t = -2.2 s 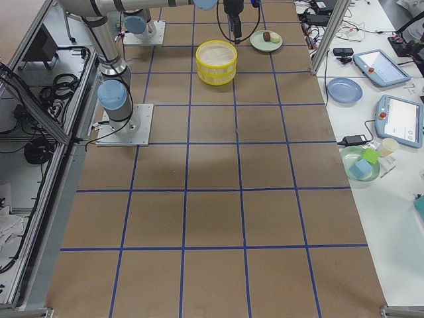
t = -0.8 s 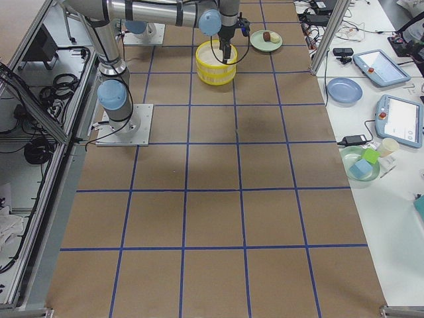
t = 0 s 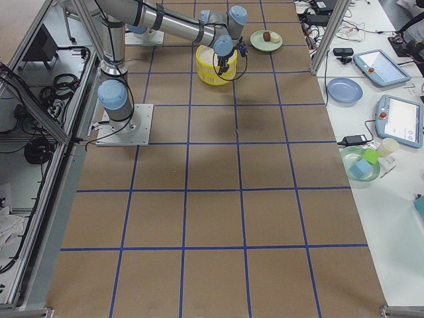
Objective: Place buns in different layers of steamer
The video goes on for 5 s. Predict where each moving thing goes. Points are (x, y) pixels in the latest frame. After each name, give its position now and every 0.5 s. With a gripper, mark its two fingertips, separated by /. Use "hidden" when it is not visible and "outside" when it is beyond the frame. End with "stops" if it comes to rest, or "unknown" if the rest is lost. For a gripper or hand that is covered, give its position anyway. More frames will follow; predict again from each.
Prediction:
yellow steamer layer: (216, 58) (217, 58) (217, 68) (217, 81) (217, 89) stops
robot's left gripper: outside outside/(256, 7) (269, 12)/(268, 21) (274, 22)/(272, 31) (277, 28)/(274, 36) (276, 32)/(272, 40) (275, 34)/(272, 41) (274, 34)/(274, 36) (272, 26)/(272, 26) (256, 28)/(256, 28) (232, 49)/(233, 50)
robot's right gripper: (218, 68)/(219, 75) (220, 71)/(220, 72) (226, 73)/(226, 74) (228, 95)/(229, 97) (227, 106)/(228, 108) (228, 104)/(229, 105) stops

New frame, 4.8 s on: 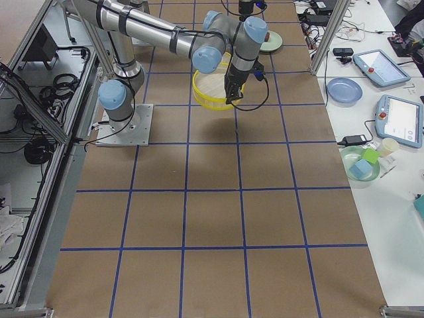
yellow steamer layer: (216, 85) (215, 85) (214, 86) (214, 86) (215, 85) (217, 75) (220, 60) (218, 55) (217, 56) stops
robot's left gripper: (243, 39)/(243, 40) (224, 55)/(225, 55) (218, 52)/(223, 57) (223, 46)/(228, 53) (243, 26)/(245, 34) (260, 16)/(259, 26) (269, 22)/(267, 32) (270, 32)/(268, 41) (269, 33)/(266, 42) (267, 37)/(265, 42) (265, 36)/(264, 38)
robot's right gripper: (227, 102)/(228, 103) (226, 102)/(227, 103) (225, 102)/(226, 104) (224, 103)/(225, 104) (224, 102)/(225, 104) (226, 92)/(226, 94) (224, 70)/(224, 71) (222, 67)/(222, 68) stops

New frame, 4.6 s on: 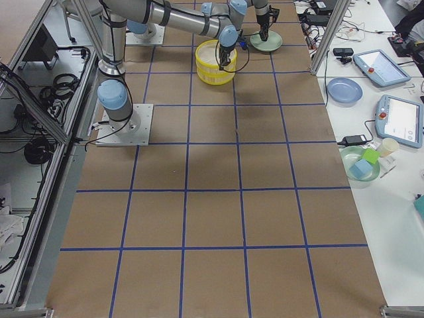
brown bun: (264, 36) (260, 30) (257, 25) (243, 26) (231, 32) (221, 46) (227, 53) stops
robot's left gripper: (266, 37)/(265, 42) (265, 35)/(264, 37) (258, 28)/(258, 30) (244, 28)/(245, 30) (231, 39)/(232, 40) (221, 47)/(222, 49) (220, 40)/(228, 47) (233, 19)/(238, 25) outside outside outside
robot's right gripper: (220, 69)/(220, 70) (222, 63)/(224, 68) (225, 35)/(230, 45) (222, 29)/(225, 39) (226, 32)/(231, 43) (231, 37)/(236, 48) stops

